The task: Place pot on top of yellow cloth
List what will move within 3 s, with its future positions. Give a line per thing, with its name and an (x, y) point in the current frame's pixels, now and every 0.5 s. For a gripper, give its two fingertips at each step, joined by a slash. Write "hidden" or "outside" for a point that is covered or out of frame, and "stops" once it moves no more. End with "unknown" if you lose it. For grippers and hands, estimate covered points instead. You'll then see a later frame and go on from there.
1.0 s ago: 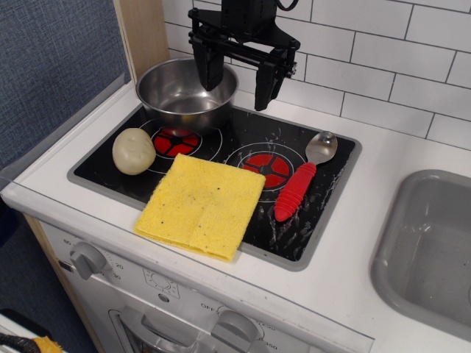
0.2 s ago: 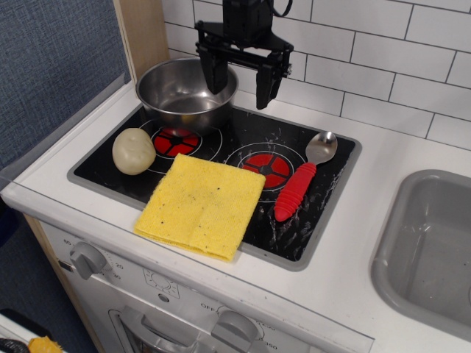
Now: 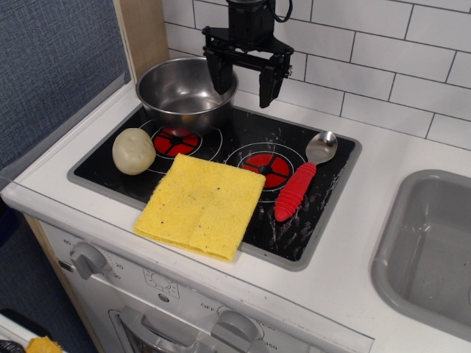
stainless steel pot: (188, 96) (187, 96) (186, 96) (184, 92) (175, 95) (176, 147) (186, 179)
black robot gripper: (222, 93)/(263, 107) (217, 100)/(247, 110) (222, 104)/(235, 110) (219, 100)/(227, 105) (212, 97)/(219, 103) (214, 158)/(222, 165) (221, 201)/(231, 208)

